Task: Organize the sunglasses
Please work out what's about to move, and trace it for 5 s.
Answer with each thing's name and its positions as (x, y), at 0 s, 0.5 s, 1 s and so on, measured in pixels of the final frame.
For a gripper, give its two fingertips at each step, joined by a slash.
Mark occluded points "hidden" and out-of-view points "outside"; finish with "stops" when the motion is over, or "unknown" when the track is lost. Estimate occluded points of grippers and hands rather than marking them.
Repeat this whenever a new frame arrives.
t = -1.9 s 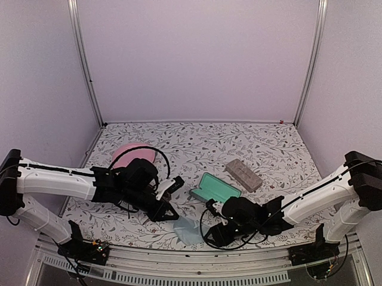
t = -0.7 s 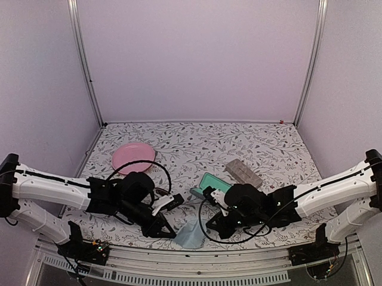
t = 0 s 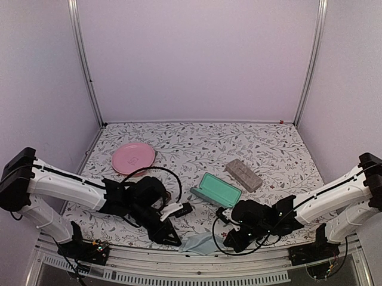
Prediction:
light blue cleaning cloth: (202, 243) (202, 243) (201, 243) (202, 238) (207, 230) (209, 235) stops
robot's left gripper: (178, 240)/(180, 244) (196, 221)/(200, 225) (200, 236)/(202, 239) (204, 222)/(204, 222) (194, 236)/(196, 245) (194, 234)/(196, 242) (201, 232)/(204, 238) (201, 224)/(203, 227) (199, 218)/(202, 222) (205, 231)/(206, 235) (209, 236)/(210, 240)
robot's right gripper: (225, 245)/(225, 245) (223, 245)/(223, 245) (223, 244)/(223, 244) (222, 232)/(222, 232) (223, 232)/(223, 231) (229, 243)/(229, 243) (231, 247)/(232, 247) (229, 246)/(231, 245) (227, 245)/(230, 243) (230, 245)/(231, 244) (231, 245)/(232, 244)

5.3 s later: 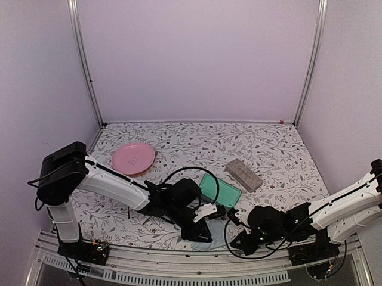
light blue cleaning cloth: (211, 236) (211, 236) (211, 236) (211, 236) (211, 235) (208, 234) (213, 237) (215, 238) (216, 239) (216, 240) (220, 237)
robot's left gripper: (210, 237)/(211, 241) (209, 238)/(209, 242) (209, 240)/(209, 240) (211, 235)/(211, 235) (205, 230)/(205, 230) (198, 216)/(198, 216) (192, 224)/(194, 227) (197, 227)/(200, 233) (195, 228)/(198, 234) (192, 226)/(195, 233) (192, 230)/(195, 237)
robot's right gripper: (231, 245)/(232, 244) (231, 245)/(231, 244) (230, 245)/(231, 244) (230, 243)/(231, 243) (232, 241)/(233, 241) (219, 227)/(219, 227) (231, 239)/(232, 238) (232, 241)/(241, 234) (224, 232)/(233, 227) (215, 227)/(222, 223) (220, 222)/(221, 222)

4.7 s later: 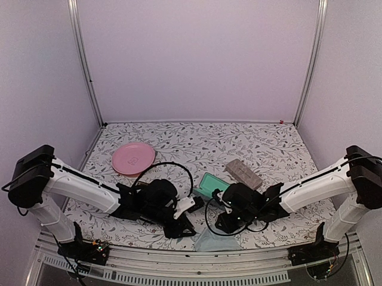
light blue cleaning cloth: (216, 240) (221, 235) (223, 235) (223, 235) (223, 235) (225, 236) (226, 236) (224, 236) (216, 233) (206, 229) (193, 224)
robot's left gripper: (192, 227)/(195, 234) (193, 230)/(195, 237) (202, 225)/(204, 231) (205, 224)/(207, 229) (207, 220)/(210, 225) (212, 220)/(214, 226) (215, 224)/(217, 228) (215, 226)/(215, 226) (205, 225)/(205, 225) (189, 221)/(189, 221) (177, 213)/(177, 213)
robot's right gripper: (216, 226)/(221, 223) (224, 220)/(224, 220) (236, 229)/(236, 229) (229, 229)/(229, 229) (226, 237)/(226, 237) (233, 231)/(233, 231) (236, 230)/(236, 230) (236, 230)/(236, 229) (228, 226)/(228, 226) (213, 219)/(213, 218) (204, 213)/(204, 213)

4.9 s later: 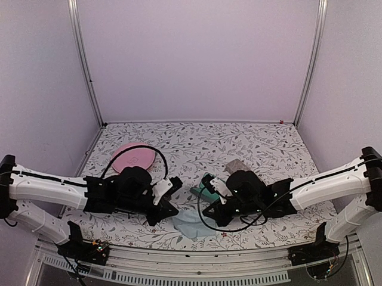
light blue cleaning cloth: (194, 223) (189, 232) (188, 238) (186, 232) (188, 227) (188, 225) (188, 223) (190, 226) (191, 228) (189, 226) (189, 224)
robot's left gripper: (177, 213)/(177, 213) (170, 221)/(170, 221) (168, 231)/(168, 231) (169, 217)/(169, 217) (173, 209)/(173, 209) (172, 206)/(172, 206) (174, 208)/(174, 208) (175, 213)/(175, 213) (177, 218)/(177, 218) (176, 211)/(176, 211) (175, 207)/(175, 207)
robot's right gripper: (204, 213)/(204, 213) (197, 220)/(197, 220) (199, 234)/(199, 234) (202, 221)/(202, 221) (203, 210)/(203, 210) (199, 205)/(199, 204) (199, 208)/(199, 208) (202, 214)/(203, 214) (204, 218)/(205, 217) (202, 213)/(203, 212) (200, 208)/(201, 207)

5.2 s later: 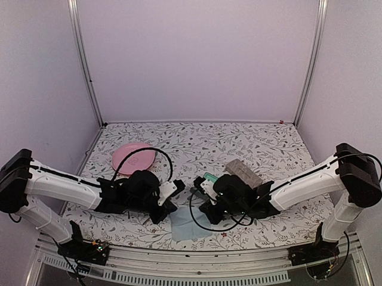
light blue cleaning cloth: (189, 224) (190, 226) (190, 228) (191, 230) stops
robot's left gripper: (175, 208)/(175, 208) (175, 214)/(175, 214) (176, 217)/(176, 217) (178, 223)/(178, 223) (177, 227)/(177, 227) (177, 232)/(179, 235) (176, 239)/(178, 244) (176, 240)/(178, 245) (179, 243)/(180, 248) (177, 226)/(180, 233) (171, 218)/(176, 225)
robot's right gripper: (200, 208)/(201, 207) (201, 212)/(202, 211) (203, 217)/(204, 215) (204, 222)/(205, 221) (203, 225)/(204, 223) (203, 230)/(206, 227) (207, 236)/(210, 231) (207, 229)/(212, 225) (205, 226)/(212, 221) stops

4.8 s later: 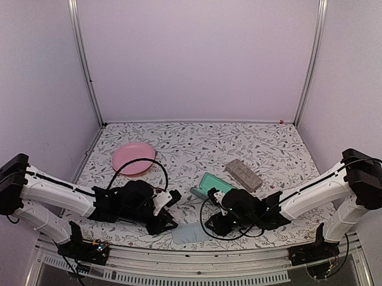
green-lined glasses case: (216, 191) (216, 191) (216, 191) (212, 195) stops
robot's left gripper: (173, 219)/(177, 226) (172, 218)/(176, 224) (171, 216)/(176, 223) (171, 216)/(177, 223) (171, 216)/(176, 223) (171, 221)/(176, 228) (171, 222)/(177, 230) (170, 223)/(176, 231) (171, 224)/(176, 231) (173, 225)/(176, 230) (174, 228)/(175, 229)
robot's right gripper: (206, 224)/(214, 220) (202, 207)/(210, 203) (208, 204)/(215, 201) (204, 213)/(211, 210) (210, 214)/(217, 210) (209, 212)/(217, 206) (204, 224)/(211, 218) (203, 225)/(211, 220) stops

